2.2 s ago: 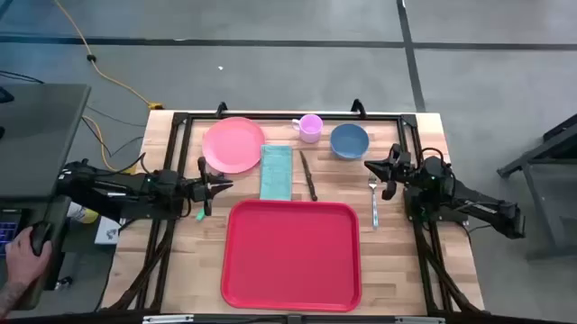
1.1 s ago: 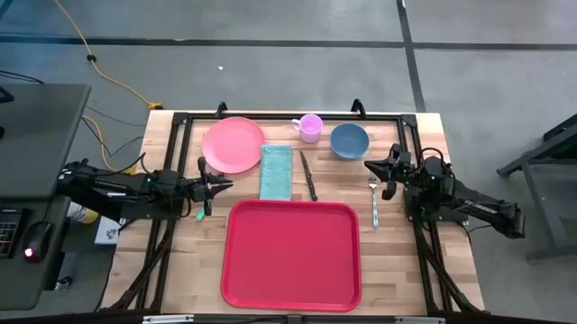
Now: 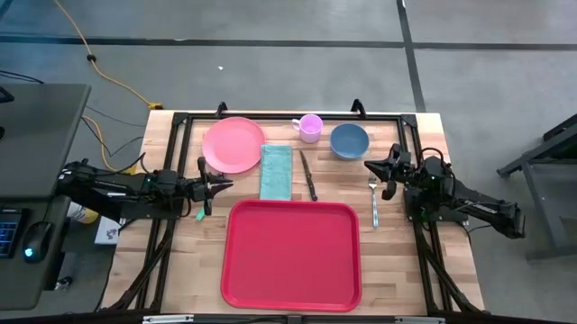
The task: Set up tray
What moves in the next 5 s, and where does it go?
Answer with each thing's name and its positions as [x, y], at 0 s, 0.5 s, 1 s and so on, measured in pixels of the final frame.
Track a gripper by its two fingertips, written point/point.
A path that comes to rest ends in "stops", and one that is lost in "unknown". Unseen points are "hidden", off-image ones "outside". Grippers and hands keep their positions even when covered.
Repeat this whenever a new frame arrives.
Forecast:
robot's left gripper: [233, 182]/[233, 186] [231, 176]/[232, 180] [229, 172]/[230, 176] [220, 160]/[221, 165] [211, 149]/[212, 154] [195, 132]/[196, 138] [194, 130]/[196, 135] [209, 133]/[210, 138] [246, 121]/[248, 126] [258, 106]/[258, 110] [280, 109]/[280, 117]
robot's right gripper: [364, 163]/[364, 163] [364, 163]/[364, 163] [364, 163]/[364, 163] [366, 160]/[366, 160] [379, 151]/[379, 151] [378, 109]/[378, 109] [338, 95]/[338, 95] [355, 112]/[359, 106] [379, 149]/[386, 143] [370, 171]/[374, 165] [368, 173]/[372, 167]

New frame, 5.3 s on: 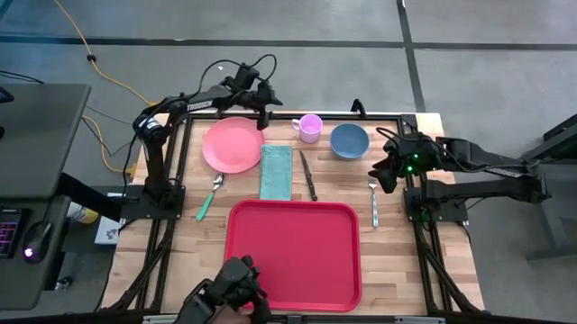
light purple mug: [309, 128] [309, 128] [309, 128] [309, 128] [309, 128] [309, 128] [309, 125] [309, 121] [308, 122] [305, 142] [315, 159]
robot's left gripper: [283, 105]/[282, 119] [289, 111]/[289, 124] [296, 111]/[296, 124] [295, 116]/[295, 128] [297, 119]/[297, 132] [298, 119]/[298, 127] [298, 122]/[298, 124] [299, 114]/[299, 116] [295, 111]/[295, 113] [288, 135]/[288, 138] [295, 155]/[296, 158]

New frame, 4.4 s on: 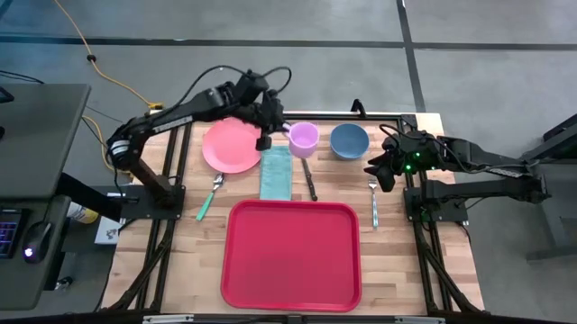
light purple mug: [303, 140] [313, 152] [325, 186] [334, 211] [336, 216] [337, 217] [340, 222] [342, 226] stops
robot's left gripper: [289, 130]/[288, 133] [292, 147]/[294, 150] [307, 185]/[308, 188] [316, 208]/[317, 211] [320, 211]/[321, 214] [320, 212]/[321, 215] [324, 216]/[325, 219] [325, 216]/[327, 224] [330, 206]/[333, 221] [321, 194]/[321, 209] [265, 169]/[268, 182]
robot's right gripper: [363, 170]/[367, 163] [364, 170]/[367, 163] [363, 173]/[366, 166] [371, 168]/[373, 161] [381, 165]/[381, 156] stops

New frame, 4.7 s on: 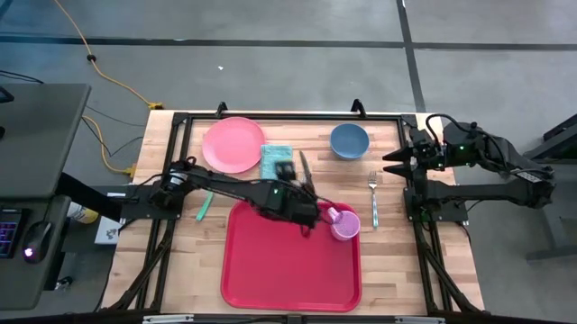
robot's left gripper: [288, 169]/[289, 183] [254, 175]/[259, 188] [257, 184]/[262, 195] [248, 177]/[253, 187] [223, 153]/[233, 159] [202, 157]/[214, 162] [199, 160]/[211, 164] [209, 166]/[220, 166] [208, 165]/[220, 164] [208, 163]/[219, 161] [213, 162]/[225, 160]

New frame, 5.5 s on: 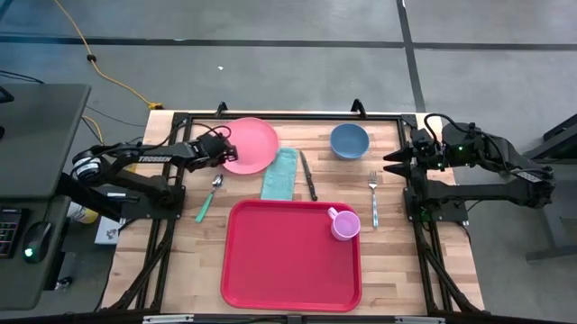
pink plate: [248, 146] [251, 146] [248, 133] [246, 120] [253, 104] [260, 112] [263, 118] [265, 120] stops
robot's left gripper: [221, 157]/[223, 157] [223, 153]/[223, 153] [220, 137]/[220, 136] [214, 126]/[214, 126] [220, 114]/[220, 114] [226, 120]/[226, 120] [227, 123]/[228, 123] stops
robot's right gripper: [382, 168]/[382, 160] [382, 168]/[382, 160] [382, 168]/[382, 159] [379, 167]/[380, 159] [354, 147]/[356, 138] [317, 116]/[318, 108] [299, 123]/[298, 116] [310, 120]/[309, 113] [312, 117]/[312, 110] [301, 122]/[300, 114] [297, 121]/[297, 119]

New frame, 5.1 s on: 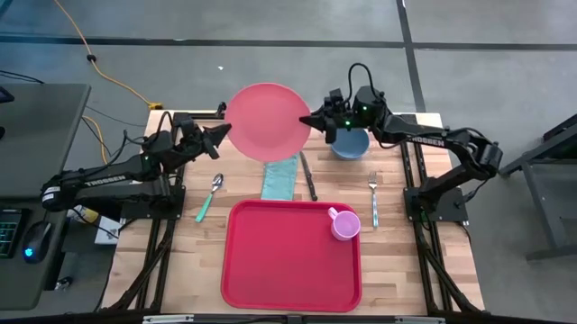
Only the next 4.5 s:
pink plate: [269, 122] [283, 154] [298, 185] [298, 216] [294, 246] [291, 255] [288, 264] [295, 257] [301, 260] [302, 263]
robot's left gripper: [231, 125]/[231, 125] [231, 123]/[232, 128] [220, 114]/[224, 123] [227, 120]/[230, 127] [228, 121]/[231, 129] [228, 122]/[232, 130] stops
robot's right gripper: [297, 119]/[297, 118] [296, 122]/[296, 122] [310, 144]/[310, 144] [301, 196]/[301, 196] [286, 213]/[286, 213] [271, 231]/[271, 231] [276, 235]/[276, 235] [289, 223]/[289, 222] [298, 229]/[298, 229] [293, 230]/[293, 228]

